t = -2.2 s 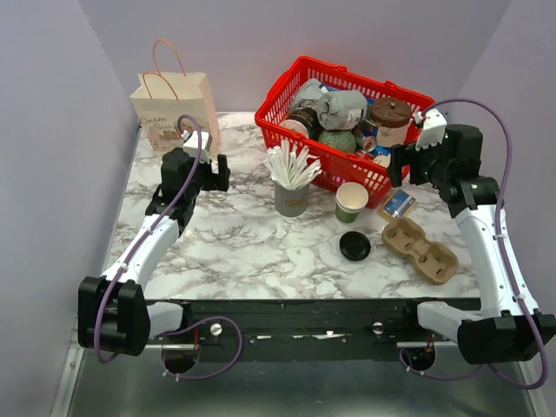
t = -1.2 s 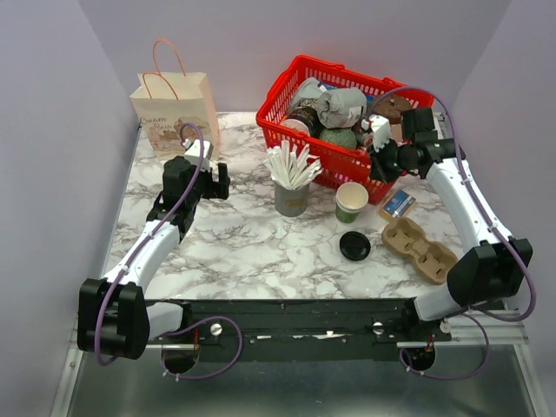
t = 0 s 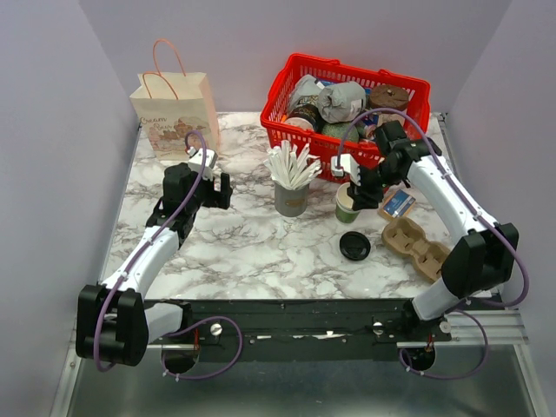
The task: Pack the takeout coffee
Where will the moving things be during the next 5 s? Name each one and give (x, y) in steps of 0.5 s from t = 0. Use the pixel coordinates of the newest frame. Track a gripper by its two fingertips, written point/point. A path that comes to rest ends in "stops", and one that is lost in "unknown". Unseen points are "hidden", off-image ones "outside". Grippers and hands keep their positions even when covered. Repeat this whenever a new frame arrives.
green paper cup: (351, 201) (351, 201) (350, 201) (352, 198) (354, 194) (356, 193) (357, 192) (357, 189) (352, 199) (356, 195) (357, 193)
green paper cup stack: (351, 203) (351, 203) (350, 203) (351, 201) (354, 196) (355, 195) (356, 194) (356, 193) (351, 202) (355, 199) (356, 196)
robot's right gripper: (354, 209)/(353, 197) (352, 211)/(351, 203) (352, 210)/(352, 206) (354, 203)/(354, 203) (356, 197)/(356, 197) (354, 194)/(354, 194) (360, 190)/(360, 190) (358, 188)/(358, 188) (354, 189)/(354, 189) stops

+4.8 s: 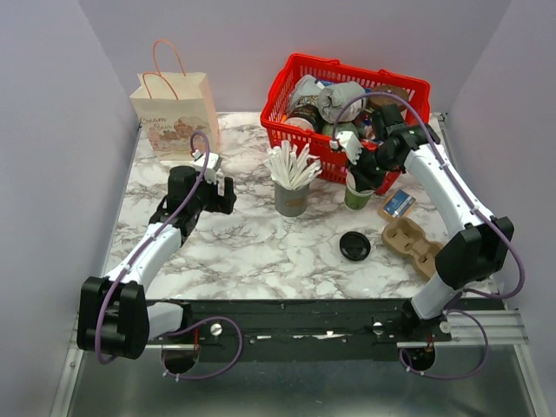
green paper cup: (359, 189) (354, 199) (356, 202) (359, 204) (359, 200) (360, 197) (361, 194) (361, 187) (361, 183) (335, 206) (291, 239)
green paper cup stack: (358, 192) (353, 203) (355, 206) (358, 207) (359, 204) (359, 205) (358, 208) (357, 208) (356, 204) (355, 202) hidden
robot's left gripper: (210, 190)/(236, 197) (236, 193)/(252, 219) (296, 209)/(291, 238) (347, 208)/(339, 235) (357, 196)/(350, 221) (353, 194)/(348, 220) (350, 196)/(346, 221) (350, 195)/(345, 221) (340, 192)/(337, 221) (275, 149)/(295, 183) (195, 171)/(228, 184)
robot's right gripper: (358, 189)/(358, 189) (355, 191)/(355, 191) (355, 192)/(355, 192) (359, 198)/(359, 198) (358, 194)/(358, 194) (358, 195)/(358, 195) (357, 195)/(357, 195) (357, 189)/(357, 189) (366, 173)/(366, 173) (342, 224)/(342, 224) (285, 241)/(285, 241)

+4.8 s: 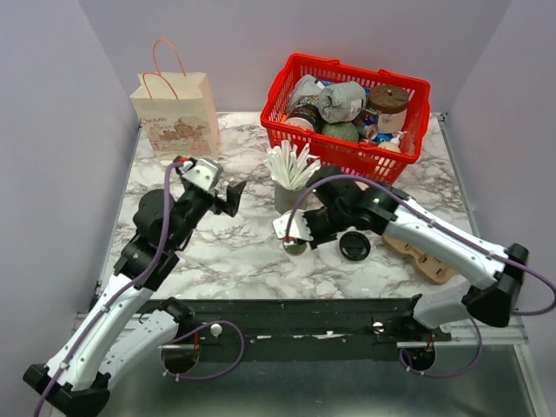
green paper cup: (296, 237) (283, 243) (279, 247) stops
robot's left gripper: (214, 161)/(246, 180) (174, 171)/(209, 180) (175, 173)/(209, 182) (183, 172)/(216, 185) (198, 169)/(226, 185) (197, 176)/(225, 190) (197, 180)/(225, 192) stops
robot's right gripper: (303, 237)/(303, 237) (274, 247)/(274, 247) (288, 257)/(288, 257) (304, 255)/(299, 242) (350, 266)/(353, 248) (350, 264)/(353, 251) (352, 261)/(353, 249) (353, 260)/(354, 249) (353, 258)/(354, 249) (352, 257)/(353, 250) (352, 249)/(352, 249)

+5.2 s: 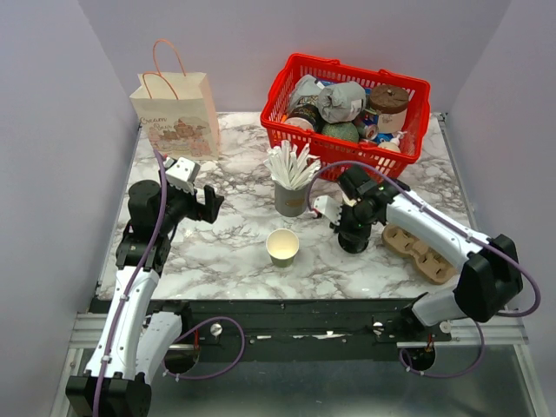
black plastic cup lid: (352, 236) (315, 223) (290, 234) (283, 230) (283, 236) stops
robot's left gripper: (195, 184)/(223, 196) (213, 192)/(237, 208) (229, 192)/(248, 216) (244, 197)/(259, 223) (251, 204)/(265, 231) (263, 208)/(275, 235) (266, 210)/(277, 237) (268, 209)/(279, 236) (268, 208)/(280, 236) stops
robot's right gripper: (351, 240)/(351, 240) (316, 234)/(316, 234) (297, 241)/(297, 241) (289, 232)/(289, 232) (286, 234)/(286, 234) (286, 235)/(286, 235) (286, 237)/(286, 237) (289, 237)/(289, 237) (291, 235)/(292, 236) (292, 234)/(293, 235) (291, 227)/(293, 227)

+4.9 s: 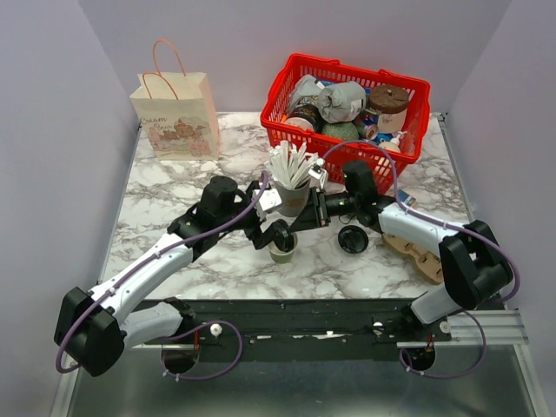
robot's left gripper: (271, 207)/(283, 234) (274, 207)/(285, 233) (274, 208)/(285, 234) (273, 209)/(285, 235) (272, 210)/(283, 236) (265, 208)/(280, 233) (243, 222)/(263, 234) (251, 226)/(269, 231) (249, 236)/(265, 236) (247, 236)/(263, 233) (250, 238)/(263, 230)
robot's right gripper: (291, 228)/(293, 228) (293, 227)/(297, 227) (294, 228)/(298, 227) (293, 229)/(298, 228) (290, 232)/(295, 231) (292, 231)/(298, 227) (289, 238)/(301, 233) (286, 242)/(296, 240) stops

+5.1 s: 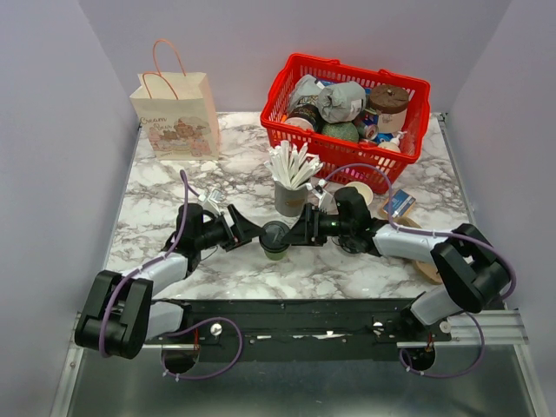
robot's left gripper: (250, 239)/(263, 231) (253, 237)/(264, 228) (256, 231)/(266, 223) (262, 224)/(272, 217) (265, 226)/(275, 219) (264, 230)/(272, 220) (262, 231)/(270, 221) (261, 225)/(269, 218) (256, 237)/(266, 231) (264, 234)/(267, 227) (263, 223)/(267, 218)
robot's right gripper: (283, 239)/(293, 242) (282, 238)/(291, 240) (282, 238)/(291, 239) (281, 237)/(290, 238) (281, 236)/(290, 237) (280, 236)/(289, 235) (280, 235)/(289, 234) (282, 240)/(292, 236) (281, 239)/(291, 235) (282, 235)/(292, 232) (282, 232)/(293, 228)

